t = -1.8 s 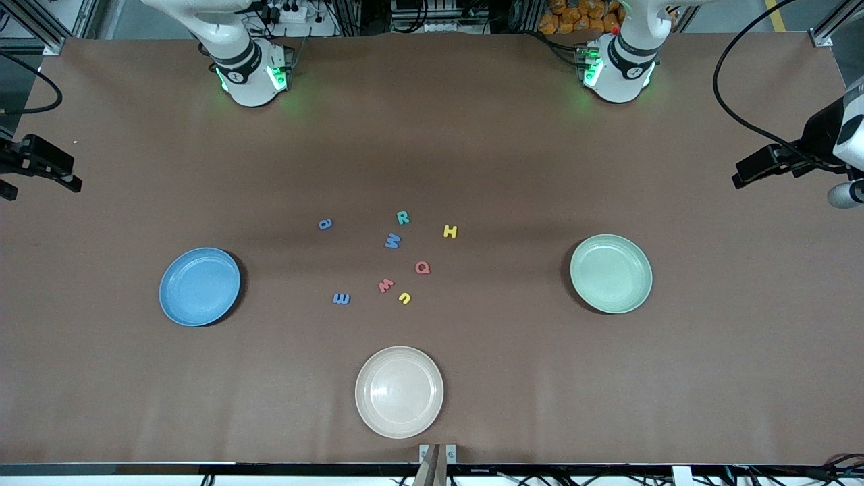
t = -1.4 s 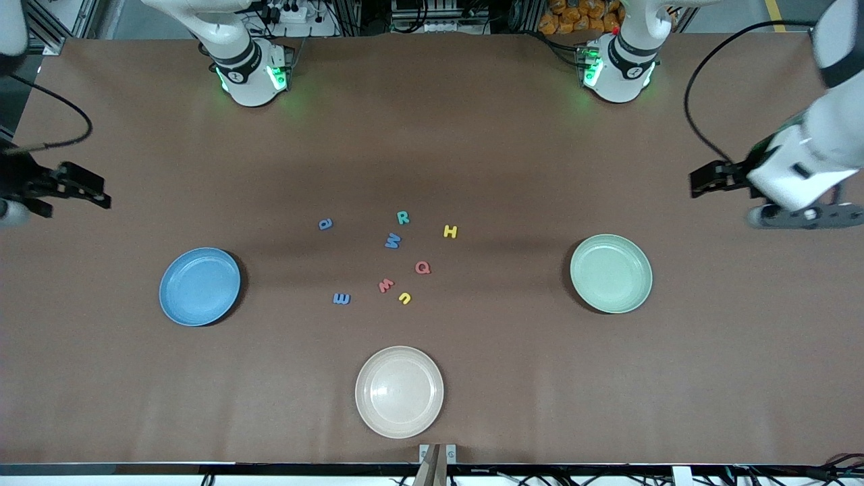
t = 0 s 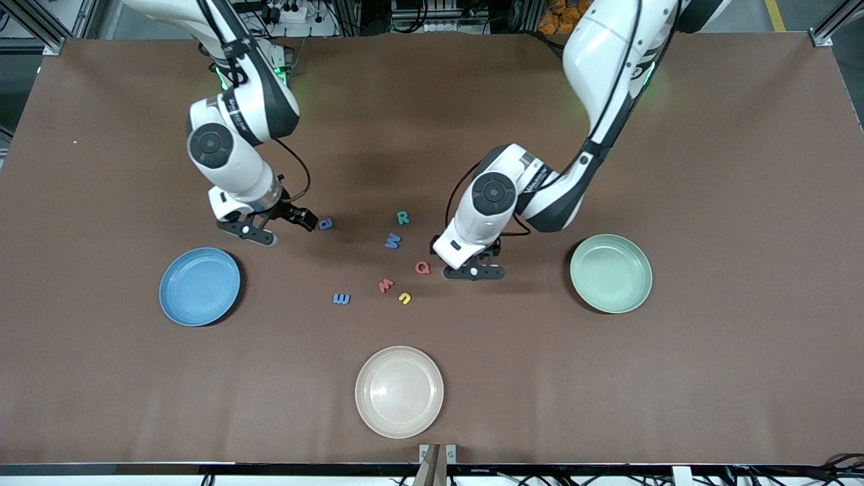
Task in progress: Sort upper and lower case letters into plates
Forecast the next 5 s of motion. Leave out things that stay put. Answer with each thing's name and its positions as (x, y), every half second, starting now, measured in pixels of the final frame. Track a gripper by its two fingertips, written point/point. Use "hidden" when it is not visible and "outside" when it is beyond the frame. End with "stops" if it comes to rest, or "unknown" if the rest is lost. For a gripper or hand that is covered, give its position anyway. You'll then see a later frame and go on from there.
robot's left gripper: (442, 257)/(479, 257) (424, 238)/(458, 239) (428, 234)/(459, 235) (437, 227)/(460, 228) (441, 223)/(460, 224) (442, 228)/(461, 231) (443, 229)/(461, 232) (439, 234)/(458, 236) (439, 235)/(457, 238) stops
robot's right gripper: (275, 217)/(308, 228) (296, 229)/(326, 240) (306, 228)/(336, 237) (310, 226)/(340, 235) (310, 226)/(340, 235) (309, 224)/(340, 234) (309, 224)/(339, 233) (309, 223)/(339, 233) (320, 226)/(338, 231) (325, 226)/(334, 229) (317, 232)/(325, 235)

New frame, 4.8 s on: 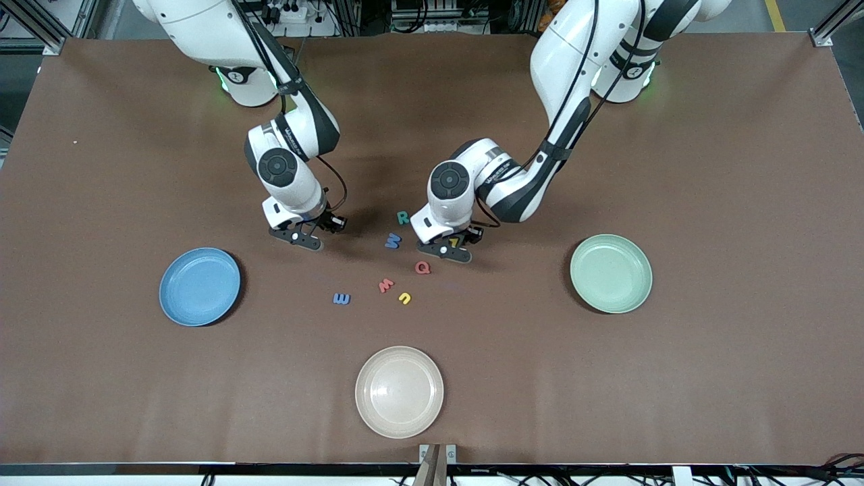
yellow letter H: (454, 242) hidden hidden hidden hidden hidden hidden hidden hidden (586, 269) (586, 269)
robot's left gripper: (444, 237)/(462, 241) (446, 239)/(460, 242) (460, 240)/(471, 243) (532, 237)/(544, 243) (574, 264)/(586, 270) (571, 261)/(583, 268) (576, 253)/(588, 259) (579, 255)/(591, 261) (580, 262)/(596, 271) (562, 256)/(592, 270) (499, 255)/(531, 258)
robot's right gripper: (324, 226)/(333, 229) (292, 248)/(301, 251) (203, 281)/(213, 283) (186, 299)/(197, 301) (183, 301)/(204, 303) (225, 305)/(263, 310) (305, 296)/(340, 301) (321, 295)/(354, 302) (324, 294)/(357, 301) (336, 299)/(350, 302) (316, 305)/(331, 309)

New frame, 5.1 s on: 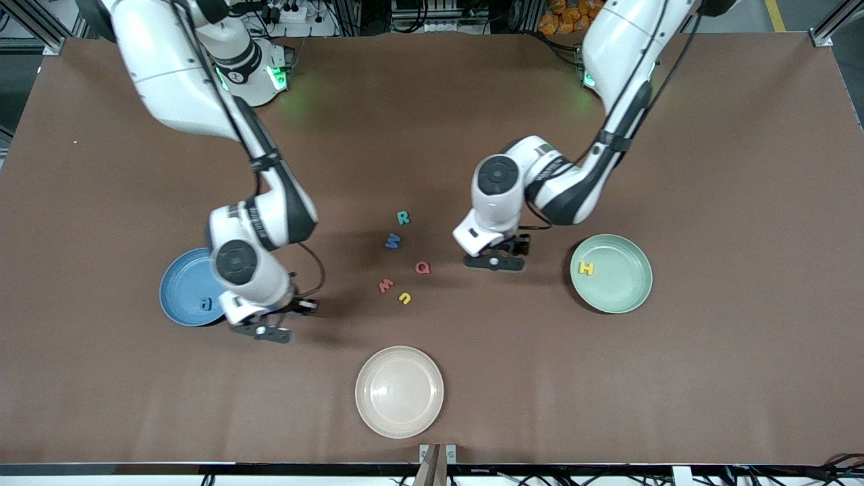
robot's left gripper: (479, 255)/(512, 257) (419, 255)/(450, 258) (408, 269)/(436, 272) (407, 274)/(432, 278) (408, 274)/(430, 276) (412, 272)/(432, 273) (412, 271)/(430, 271) (413, 269)/(428, 269) (415, 268)/(429, 268) (467, 274)/(481, 275) (563, 287)/(578, 292)
robot's right gripper: (291, 308)/(306, 311) (195, 308)/(211, 310) (170, 300)/(206, 303) (177, 300)/(216, 303) (178, 300)/(216, 303) (178, 300)/(216, 303) (183, 301)/(221, 303) (200, 305)/(239, 308) (224, 309)/(263, 310) (249, 315)/(289, 310) (342, 311)/(376, 291)

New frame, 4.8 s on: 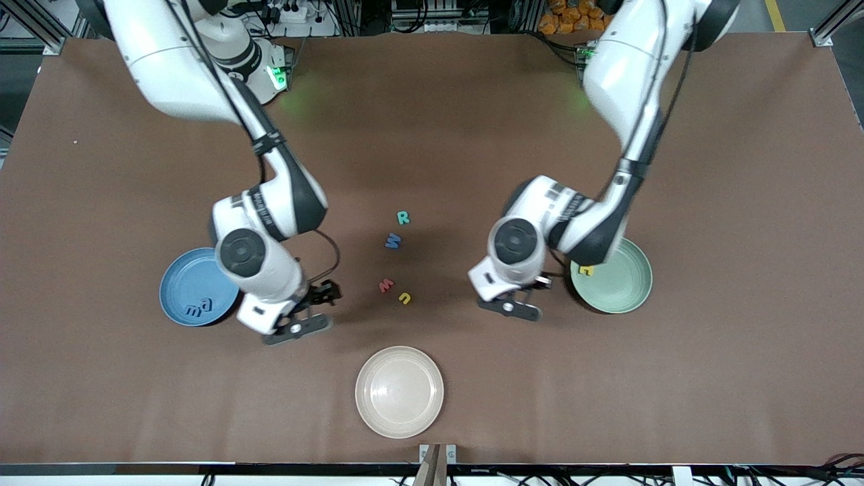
yellow letter u: (404, 297) (404, 297) hidden hidden hidden hidden hidden hidden hidden (225, 293) (225, 294)
robot's left gripper: (512, 282)/(527, 285) (605, 284)/(620, 290) (611, 265)/(630, 272) (594, 252)/(632, 261) (550, 263)/(588, 259) (540, 272)/(575, 258) (548, 280)/(582, 265) (498, 277)/(533, 267) (425, 252)/(463, 253) (393, 236)/(428, 240) (383, 223)/(416, 218)
robot's right gripper: (293, 314)/(331, 302) (378, 305)/(408, 283) (385, 302)/(413, 280) (387, 306)/(415, 284) (389, 308)/(416, 287) (400, 303)/(408, 296) (389, 307)/(398, 300) (281, 309)/(293, 306) (217, 291)/(228, 291) (192, 283)/(215, 283) (188, 283)/(227, 284)

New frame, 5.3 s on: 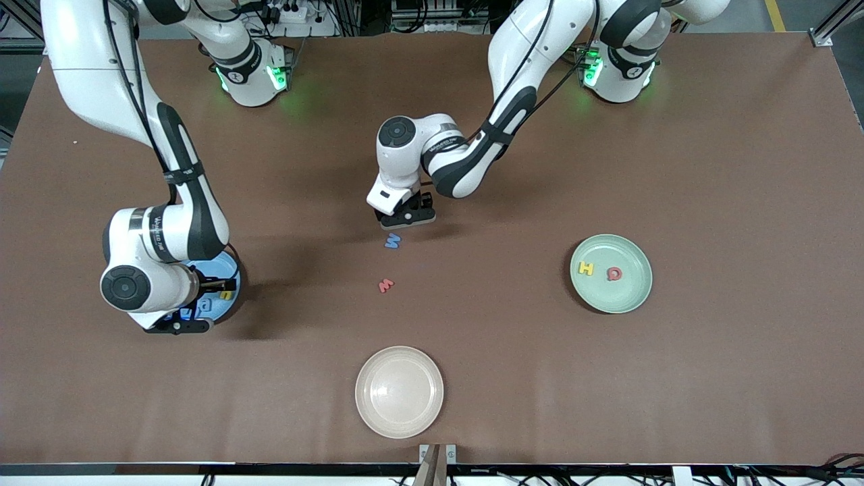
robot's left gripper: (390, 224)/(416, 219) (394, 225)/(415, 219) (394, 223)/(413, 217) (396, 221)/(407, 218) (406, 225)/(416, 222) (459, 247)/(470, 244) (542, 265)/(553, 263) (587, 271)/(599, 269) (592, 277)/(603, 275) (590, 274)/(611, 272) (564, 273)/(600, 267)
robot's right gripper: (188, 284)/(227, 284) (199, 283)/(236, 284) (236, 289)/(272, 288) (248, 290)/(282, 299) (279, 291)/(307, 312) (292, 287)/(316, 312) (360, 274)/(382, 300) (370, 270)/(391, 297) (372, 271)/(393, 298) (377, 269)/(398, 296) (383, 276)/(397, 293)

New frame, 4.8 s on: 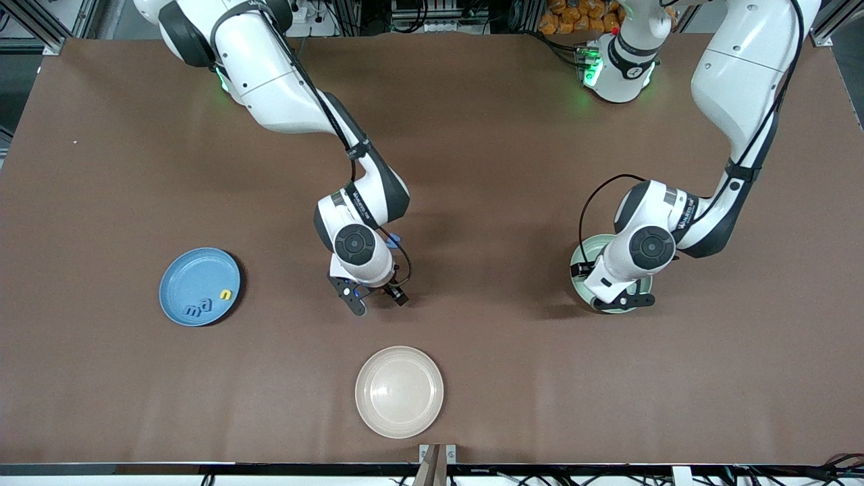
red letter w: hidden (383, 288) hidden hidden hidden (217, 297) stops
robot's left gripper: (582, 274)/(616, 271) (543, 270)/(578, 262) (522, 273)/(557, 263) (486, 264)/(522, 255) (420, 243)/(456, 238) (389, 229)/(425, 226) (376, 227)/(411, 226) (383, 239)/(417, 243) (383, 243)/(411, 246) stops
robot's right gripper: (378, 269)/(399, 295) (388, 282)/(394, 290) (357, 299)/(364, 307) (248, 313)/(258, 319) (202, 296)/(212, 300) (178, 275)/(210, 281) (172, 250)/(212, 247) (172, 235)/(213, 230) (124, 221)/(168, 218) (54, 196)/(109, 192) (30, 178)/(89, 173)

